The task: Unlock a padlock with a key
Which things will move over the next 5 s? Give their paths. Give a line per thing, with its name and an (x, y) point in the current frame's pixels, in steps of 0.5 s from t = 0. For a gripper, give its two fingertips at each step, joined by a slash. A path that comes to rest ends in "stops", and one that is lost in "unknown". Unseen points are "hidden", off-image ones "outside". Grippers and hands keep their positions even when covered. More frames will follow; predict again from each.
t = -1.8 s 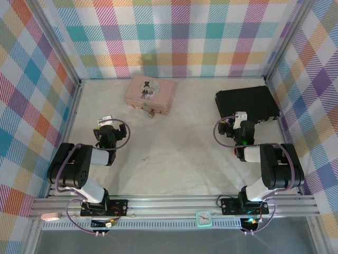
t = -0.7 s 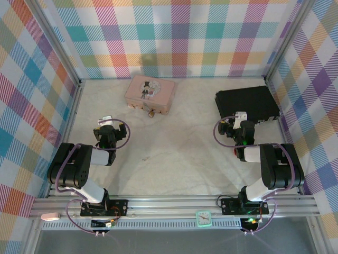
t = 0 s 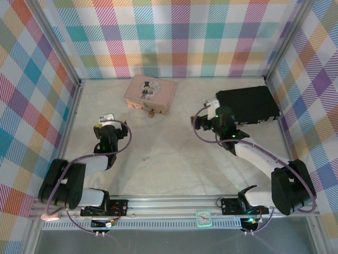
small silver key: (146, 159) (146, 159) hidden hidden hidden (167, 139) hidden hidden hidden hidden hidden
robot's left gripper: (103, 122)/(122, 120) (102, 121)/(120, 114) (94, 129)/(109, 118) (95, 132)/(109, 120) (109, 130)/(120, 118) (151, 136)/(157, 122) (171, 138)/(172, 123) (174, 133)/(173, 123) (173, 131)/(173, 125) (173, 127)/(173, 127) (172, 119)/(172, 119)
robot's right gripper: (195, 115)/(212, 109) (152, 150)/(162, 140) (141, 158)/(146, 151) (143, 161)/(146, 156) (149, 155)/(149, 155) (166, 133)/(166, 133) (168, 134)/(168, 134) (170, 134)/(170, 134) (171, 132)/(172, 132) (173, 132)/(173, 132) (176, 127)/(182, 126)

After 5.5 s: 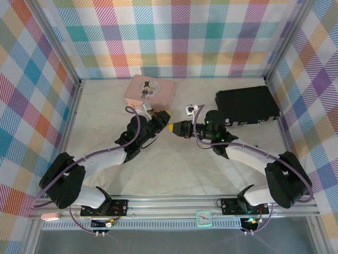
small silver key: hidden hidden hidden (177, 125) (178, 124) (180, 124) (180, 122) (168, 129) (165, 131) (165, 131) hidden
robot's left gripper: (171, 112)/(171, 112) (172, 113)/(172, 113) (167, 116)/(173, 111) (168, 117)/(174, 114) (175, 119)/(181, 115) (179, 116)/(182, 115) (181, 115)/(181, 115) (177, 111)/(177, 111) (145, 117)/(145, 117) (137, 122)/(141, 119) (138, 123)/(142, 120)
robot's right gripper: (169, 124)/(172, 123) (169, 122)/(170, 122) (175, 126)/(175, 126) (182, 123)/(182, 123) (182, 121)/(182, 121) (181, 122)/(182, 122) (181, 122)/(186, 119) (184, 119)/(189, 118) (171, 128)/(177, 127) (162, 126)/(168, 124) (164, 129)/(164, 129)

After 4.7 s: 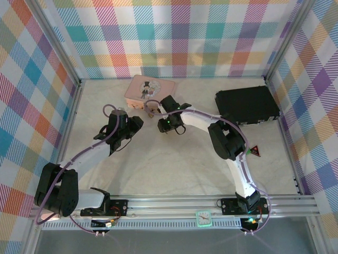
small silver key: (165, 131) hidden (166, 133) hidden hidden hidden hidden hidden (179, 128) stops
robot's left gripper: (138, 123)/(141, 120) (139, 124)/(143, 120) (153, 131)/(159, 121) (137, 128)/(143, 117) (136, 129)/(142, 119) (136, 130)/(141, 119) (137, 131)/(143, 121) (156, 127)/(160, 118) (175, 130)/(177, 122) (178, 127)/(179, 121) (180, 124)/(180, 124)
robot's right gripper: (161, 128)/(167, 126) (164, 129)/(164, 129) (165, 124)/(166, 124) (161, 130)/(166, 127) (160, 132)/(165, 129) (164, 130)/(165, 129) (167, 132)/(167, 132) (173, 124)/(173, 124) (180, 123)/(180, 123) (183, 121)/(183, 121) (182, 120)/(182, 120)

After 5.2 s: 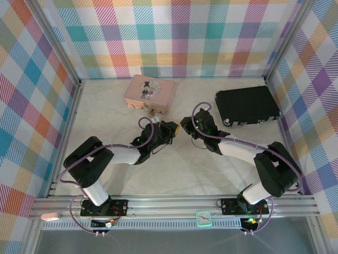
small silver key: (180, 125) (177, 117) (179, 121) (178, 125) (178, 128) (177, 129) (175, 127) (174, 126) hidden (173, 120) (171, 117)
robot's left gripper: (180, 124)/(180, 124) (177, 116)/(177, 116) (178, 122)/(178, 122) (176, 129)/(176, 129) (177, 130)/(177, 130) (161, 121)/(169, 117) (173, 125)/(178, 116) (173, 123)/(176, 116) (174, 120)/(175, 118) (174, 117)/(174, 117) (167, 105)/(167, 105)
robot's right gripper: (183, 120)/(183, 120) (191, 114)/(195, 117) (189, 120)/(191, 121) (182, 125)/(184, 125) (179, 129)/(179, 129) (180, 127)/(180, 127) (176, 122)/(176, 122) (177, 124)/(178, 123) (176, 122)/(176, 122) (177, 127)/(181, 122) (179, 117)/(185, 116)

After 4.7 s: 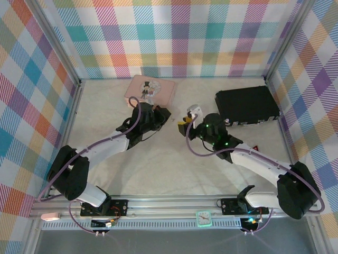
small silver key: (173, 120) (171, 115) (170, 113) (170, 113) (169, 113) (168, 112) (168, 112) (168, 111) (167, 115) (170, 121) (175, 124)
robot's left gripper: (171, 111)/(171, 111) (167, 103)/(168, 103) (170, 103)/(170, 103) (169, 104)/(169, 104) (168, 104)/(169, 104) (167, 104)/(168, 104) (167, 103)/(167, 104) (168, 104)/(168, 104) (158, 104)/(167, 103) (128, 82)/(141, 77) (129, 90)/(142, 86)
robot's right gripper: (179, 122)/(184, 118) (175, 114)/(178, 114) (171, 113)/(171, 113) (170, 112)/(171, 112) (168, 113)/(168, 113) (168, 112)/(168, 112) (168, 111)/(168, 111) (168, 110)/(168, 110) (169, 110)/(169, 110) (173, 119)/(173, 119) (181, 124)/(181, 124)

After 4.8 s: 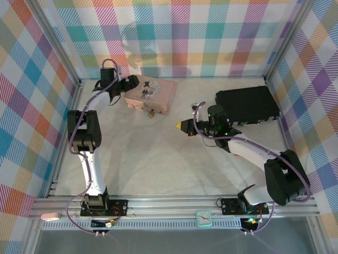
small silver key: (175, 124) (176, 124) (177, 125) (178, 126) (180, 129) stops
pink box with cartoon lid: (151, 95) (150, 99) (149, 103) (147, 106) stops
brass padlock: (152, 113) (154, 118) (156, 122) (157, 123) hidden hidden hidden hidden hidden hidden hidden
robot's left gripper: (126, 85)/(139, 80) (132, 94)/(140, 92) (127, 109)/(136, 104) (117, 114)/(132, 107) (145, 130)/(161, 127) (151, 126)/(164, 123) (152, 128)/(158, 126) (138, 134)/(150, 132) (148, 127)/(159, 125) (150, 123)/(155, 122) (151, 123)/(159, 121)
robot's right gripper: (179, 123)/(179, 123) (181, 124)/(181, 124) (180, 123)/(180, 123) (182, 124)/(182, 124) (185, 128)/(185, 128) stops

